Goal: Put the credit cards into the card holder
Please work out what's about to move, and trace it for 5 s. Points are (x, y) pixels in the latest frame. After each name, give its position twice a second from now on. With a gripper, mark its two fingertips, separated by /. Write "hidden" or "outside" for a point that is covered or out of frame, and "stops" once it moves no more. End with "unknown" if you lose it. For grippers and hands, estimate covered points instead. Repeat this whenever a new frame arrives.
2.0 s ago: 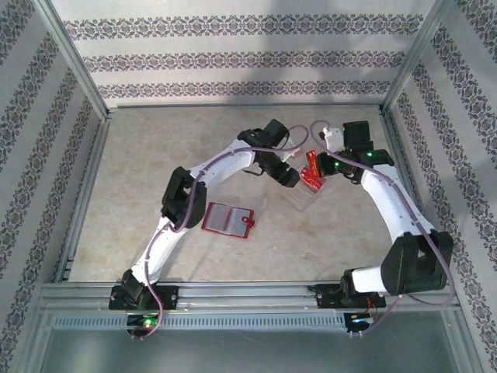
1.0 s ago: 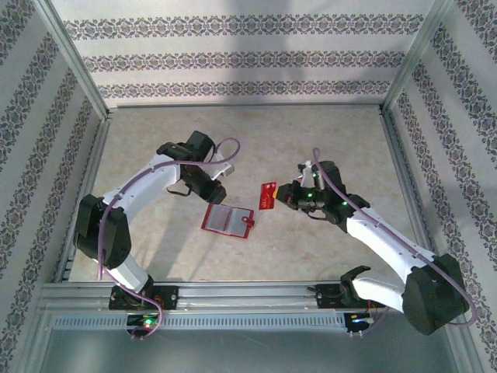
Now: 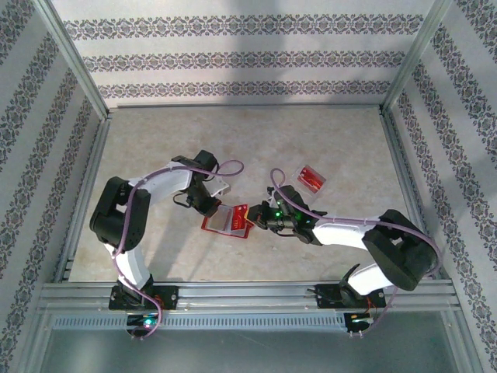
red credit card: (239, 218) (236, 221) (234, 222) (234, 220) (233, 219) (229, 220) (228, 219) (226, 219) (225, 219) (222, 218) (219, 218)
robot's right gripper: (246, 216)/(246, 216) (243, 220)/(243, 220) (240, 221)/(240, 221) (241, 220)/(242, 220) (240, 219)/(240, 219) (237, 220)/(237, 220) (236, 220)/(236, 220) (233, 220)/(233, 220) (232, 219)/(232, 219) (229, 219)/(229, 219) (226, 217)/(226, 217)

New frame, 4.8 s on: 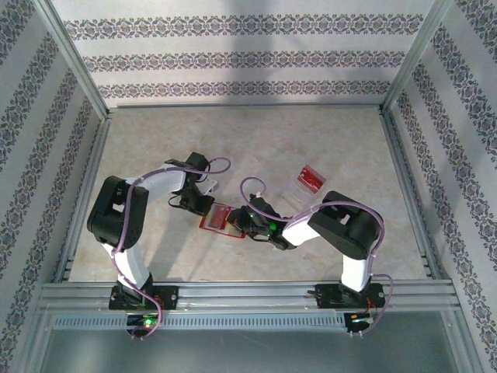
robot's left gripper: (206, 215)/(206, 215) (206, 215)/(206, 215) (206, 215)/(206, 215) (206, 215)/(206, 215) (206, 201)/(213, 203) (220, 209)/(229, 213) (224, 218)/(233, 222) (226, 223)/(233, 226) (230, 220)/(237, 223) (231, 222)/(238, 225) (231, 223)/(234, 224)
robot's right gripper: (228, 218)/(228, 218) (224, 217)/(225, 217) (226, 217)/(228, 219) (225, 216)/(229, 219) (236, 212)/(242, 215) (237, 222)/(244, 224) (239, 224)/(245, 228) (244, 221)/(250, 225) stops

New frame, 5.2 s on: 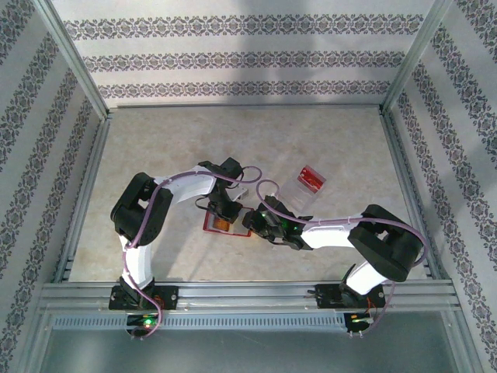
robot's left gripper: (232, 223)/(232, 223) (230, 221)/(236, 224) (229, 222)/(236, 225) (230, 222)/(230, 223) (230, 222)/(230, 222) (230, 222)/(230, 222) (230, 222)/(230, 222) (230, 222)/(230, 222) (230, 222)/(230, 222) (228, 221)/(232, 222) (214, 201)/(223, 203)
robot's right gripper: (245, 221)/(250, 224) (244, 221)/(250, 225) (244, 221)/(250, 225) (244, 221)/(250, 225) (243, 220)/(249, 224) (241, 222)/(246, 226) (237, 221)/(242, 224) (238, 222)/(243, 226) (239, 224)/(244, 228) (237, 222)/(237, 222) (227, 216)/(227, 216)

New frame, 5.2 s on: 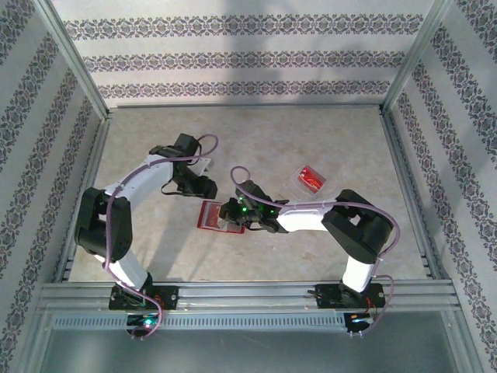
robot's left gripper: (202, 196)/(213, 198) (191, 196)/(204, 197) (192, 196)/(202, 196) (191, 195)/(204, 196) (188, 183)/(208, 187) (210, 158)/(230, 166) (252, 160)/(268, 170) (282, 175)/(296, 187) (282, 180)/(296, 192) stops
robot's right gripper: (220, 214)/(220, 215) (205, 218)/(208, 219) (197, 217)/(203, 219) (204, 204)/(212, 205) (249, 186)/(263, 184) (291, 174)/(313, 172) (309, 170)/(328, 169) (314, 170)/(332, 168) (312, 171)/(330, 168) (311, 175)/(329, 172) (314, 177)/(331, 174)

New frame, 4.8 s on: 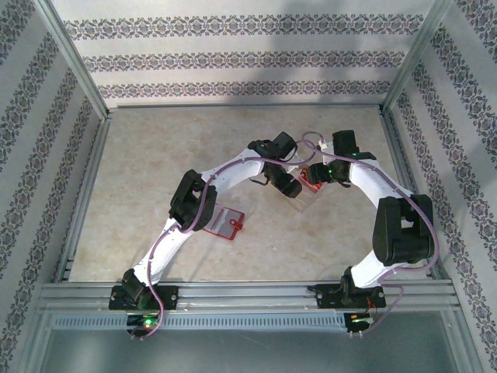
red credit card: (311, 179) (311, 178) (311, 178) (311, 177) (311, 176) (310, 176) (310, 173) (310, 168) (293, 166) (271, 165) (257, 163)
robot's left gripper: (281, 183)/(294, 194) (281, 183)/(294, 194) (281, 183)/(294, 194) (281, 183)/(294, 194) (281, 183)/(294, 194) (281, 184)/(294, 194) (281, 183)/(294, 194) (279, 179)/(295, 191) (255, 167)/(272, 178) (237, 173)/(249, 182) (240, 170)/(246, 172)
robot's right gripper: (312, 176)/(330, 174) (314, 177)/(331, 174) (315, 176)/(330, 174) (318, 175)/(329, 173) (318, 175)/(318, 175) (315, 174)/(316, 174) (317, 173)/(317, 173) (317, 169)/(317, 169) (313, 164)/(313, 164) (283, 169)/(283, 169) (264, 164)/(264, 164)

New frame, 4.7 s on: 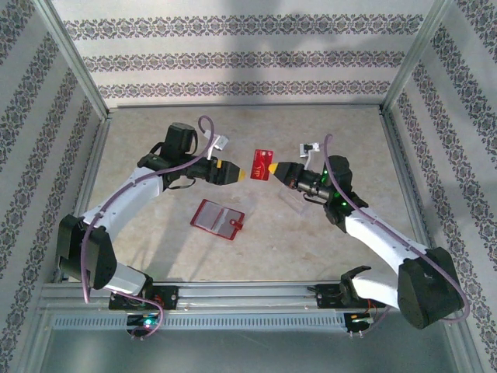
red credit card: (262, 165) (253, 162) (250, 163) (250, 168) (251, 174) (246, 188) (236, 212) (228, 220) (225, 220) stops
robot's left gripper: (235, 172)/(245, 176) (242, 168)/(247, 169) (246, 166)/(246, 166) (246, 166)/(246, 166) (242, 168)/(245, 168) (207, 173)/(215, 177) (204, 199)/(204, 199) (202, 208)/(202, 208) (202, 212)/(202, 212) stops
robot's right gripper: (270, 167)/(270, 167) (261, 163)/(261, 163) (258, 166)/(258, 166) (254, 167)/(255, 169) (255, 167)/(255, 167) (253, 190)/(253, 190) (240, 216)/(240, 216) (233, 221)/(233, 221) (229, 221)/(229, 221) stops

